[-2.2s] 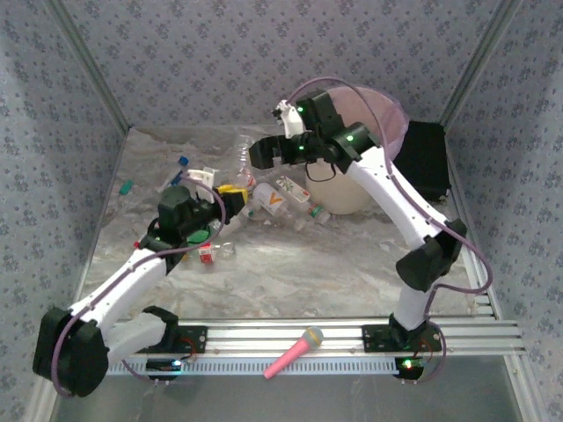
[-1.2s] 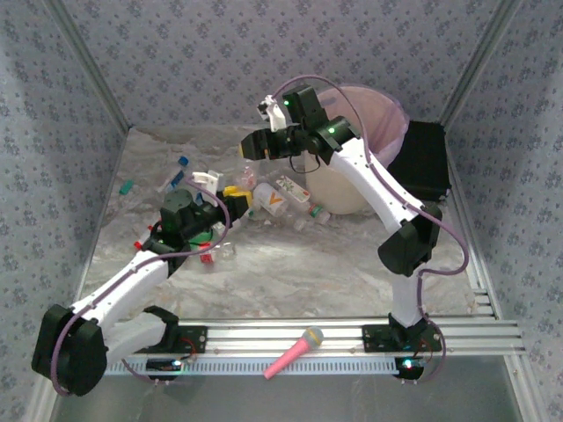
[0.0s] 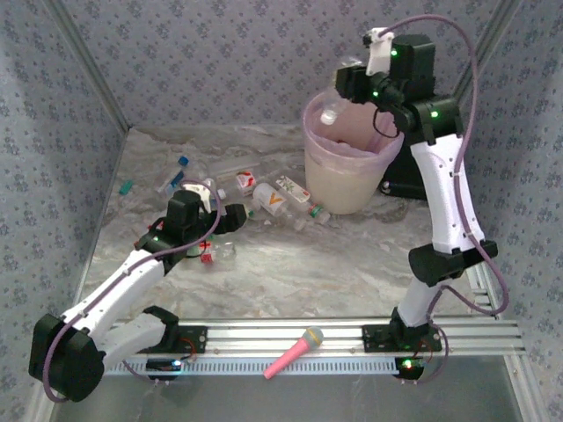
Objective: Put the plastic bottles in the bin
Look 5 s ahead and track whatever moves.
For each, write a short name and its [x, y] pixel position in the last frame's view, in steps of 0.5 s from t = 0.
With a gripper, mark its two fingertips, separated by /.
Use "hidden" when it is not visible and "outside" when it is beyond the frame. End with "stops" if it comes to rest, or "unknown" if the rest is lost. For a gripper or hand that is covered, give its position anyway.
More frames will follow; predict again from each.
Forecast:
small clear bottle with white cap: [340, 90] [355, 111] hidden hidden hidden hidden hidden hidden hidden hidden hidden
red-label bottle with orange cap: [209, 252] [209, 252] [209, 252] hidden hidden hidden hidden hidden [192, 236] [214, 198] [242, 166]
robot's left gripper: [217, 213]/[242, 210] [205, 221]/[232, 213] [191, 228]/[219, 221] [180, 243]/[210, 235] [203, 260]/[228, 242] [217, 270]/[228, 243] [219, 267]/[224, 240] [222, 266]/[225, 244] [217, 262]/[219, 243] [221, 207]/[234, 195] [249, 180]/[260, 177]
robot's right gripper: [339, 75]/[353, 74] [352, 98]/[364, 98] [341, 129]/[352, 128] [328, 150]/[352, 148] [327, 134]/[356, 132] [342, 110]/[373, 107] [345, 113]/[376, 109] [343, 117]/[374, 112] [344, 119]/[375, 114] [334, 132]/[362, 127] [276, 143]/[294, 135]

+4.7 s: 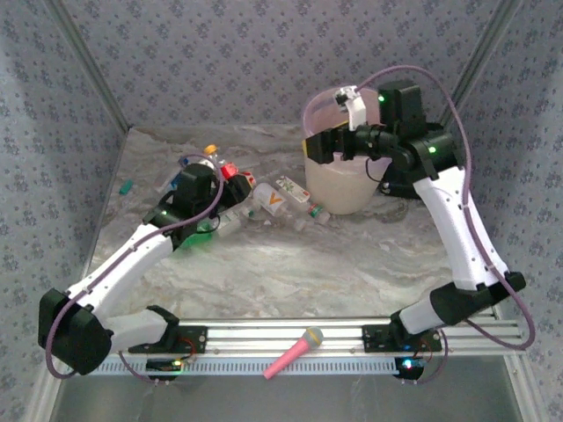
red-label bottle with orange cap: [229, 172] [250, 162] [260, 156] [262, 152] [281, 122] [360, 91] [349, 113] [338, 135] hidden hidden hidden
robot's left gripper: [232, 191]/[246, 183] [260, 179]/[268, 178] [269, 171]/[275, 174] [269, 171]/[276, 173] [258, 182]/[274, 186] [237, 210]/[258, 203] [214, 225]/[233, 211] [203, 230]/[222, 213] [192, 239]/[212, 217] [180, 229]/[209, 214] [210, 208]/[240, 215]
robot's right gripper: [305, 144]/[327, 135] [264, 145]/[282, 138] [248, 159]/[263, 154] [250, 156]/[261, 153] [269, 125]/[282, 121] [346, 90]/[364, 90] [337, 116]/[355, 116] [330, 143]/[346, 142] [325, 151]/[350, 149] [331, 145]/[361, 140] [355, 122]/[388, 120]

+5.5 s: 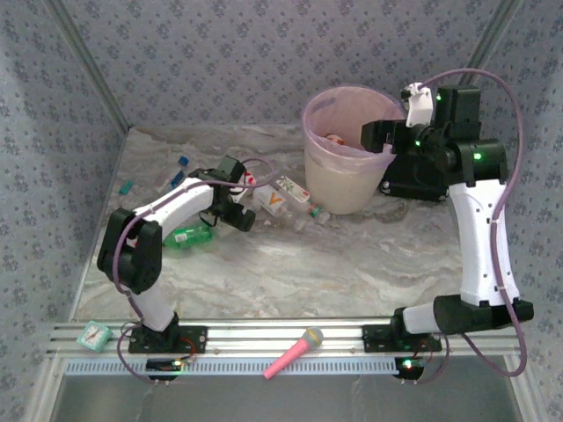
clear square bottle with green and white label: [231, 222] [231, 221] [231, 218] [234, 202] [244, 181] [263, 168] [274, 176] [275, 165] [276, 153] [303, 139] [336, 124]
green bottle with yellow cap: [186, 237] [186, 238] [187, 244] [188, 252] [189, 255] [188, 255] [187, 251] stops
robot's left gripper: [218, 213]/[245, 225] [220, 221]/[245, 231] [221, 228]/[241, 235] [223, 225]/[239, 230] [233, 196]/[248, 199] [262, 184]/[271, 186] [274, 189]/[282, 193] [273, 186]/[282, 189] [264, 187]/[283, 191] [219, 218]/[241, 205] [198, 243]/[216, 220]
robot's right gripper: [365, 132]/[399, 130] [367, 133]/[401, 131] [367, 133]/[401, 132] [363, 132]/[396, 131] [299, 145]/[326, 133] [261, 148]/[281, 142] [256, 147]/[269, 144] [257, 147]/[267, 144] [256, 139]/[265, 135] [312, 79]/[325, 76] [338, 88]/[351, 87]

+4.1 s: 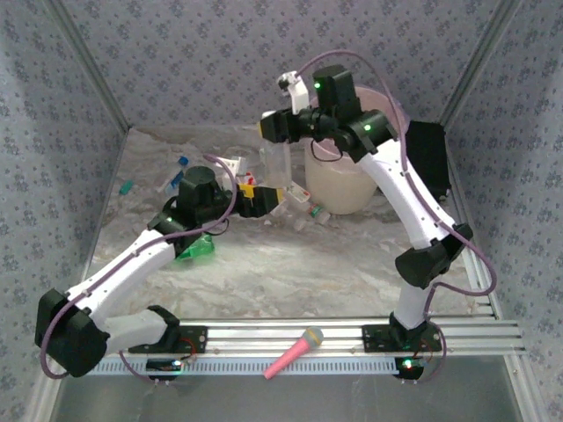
clear square bottle with green and white label: [276, 151] [310, 136] [343, 120] [340, 144] hidden hidden hidden hidden hidden hidden hidden
green bottle with yellow cap: [187, 250] [187, 249] [187, 249] [187, 249] [187, 249] [187, 248] [187, 247] [186, 249] [184, 246] [197, 215] [238, 171]
white-label bottle with orange V: [277, 205] [277, 205] [277, 205] [277, 205] [274, 208] [268, 214] [264, 219] [263, 219] [264, 219] [267, 216] [271, 211]
robot's left gripper: [259, 190]/[280, 192] [210, 230]/[231, 213] [196, 246]/[214, 222] [191, 251]/[209, 226] [190, 251]/[205, 223] [194, 259]/[203, 229] [197, 263]/[201, 233] [196, 259]/[199, 234] [193, 255]/[196, 236] [200, 214]/[209, 201] [245, 183]/[252, 178]
robot's right gripper: [260, 127]/[270, 122] [329, 73]/[342, 71] [334, 99]/[346, 98] [329, 137]/[341, 136] [324, 152]/[345, 150] [336, 137]/[365, 135] [349, 123]/[381, 120] [346, 145]/[375, 142] [354, 146]/[382, 145] [339, 133]/[368, 126] [271, 159]/[293, 150]

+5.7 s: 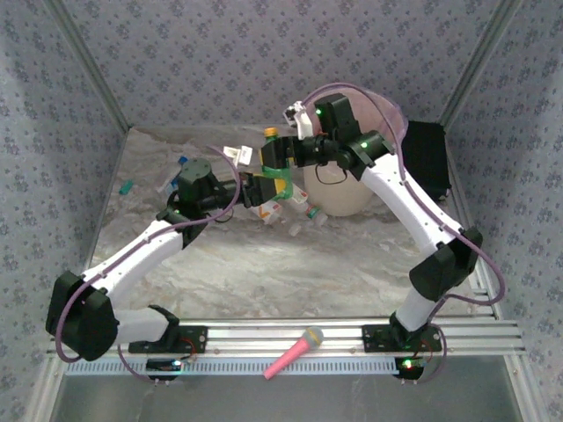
green bottle with yellow cap: [276, 165] [277, 165] [311, 120] [369, 99] [372, 130] [366, 146] [364, 149] [367, 153] [367, 153] hidden hidden
robot's left gripper: [277, 181]/[283, 183] [277, 181]/[284, 183] [268, 188]/[283, 190] [240, 216]/[262, 206] [232, 224]/[253, 209] [231, 225]/[252, 210] [229, 227]/[248, 210] [239, 235]/[255, 213] [264, 239]/[279, 215] [276, 235]/[288, 212] [279, 233]/[287, 216]
robot's right gripper: [260, 157]/[280, 155] [263, 157]/[277, 156] [298, 111]/[315, 108] [357, 91]/[379, 89] [362, 122]/[381, 120] [353, 148]/[370, 146] [344, 149]/[374, 145] [346, 125]/[379, 119] [346, 132]/[382, 124] [351, 138]/[388, 130] [352, 140]/[390, 132]

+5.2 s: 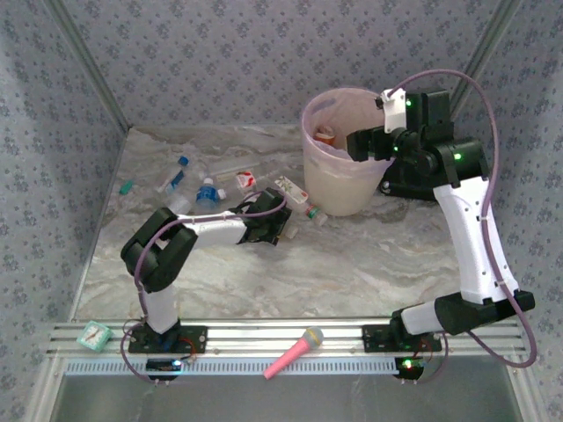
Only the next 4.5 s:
white-label bottle with orange V: [267, 215] [259, 196] [242, 176] [254, 180] [257, 180] [259, 180] [283, 135] [331, 92] [337, 108] [333, 138]
robot's left gripper: [279, 233]/[287, 217] [268, 216]/[279, 204] [250, 196]/[261, 192] [261, 199]/[269, 199] [267, 201]/[274, 201] [267, 201]/[275, 201] [252, 204]/[268, 208] [229, 213]/[252, 211] [215, 217]/[240, 212] [211, 218]/[236, 213]
robot's right gripper: [354, 140]/[390, 132] [329, 146]/[361, 136] [270, 164]/[294, 154] [242, 171]/[263, 163] [244, 158]/[260, 153] [246, 154]/[258, 151] [267, 111]/[281, 107] [333, 56]/[353, 56] [330, 87]/[350, 87] [323, 126]/[341, 125]

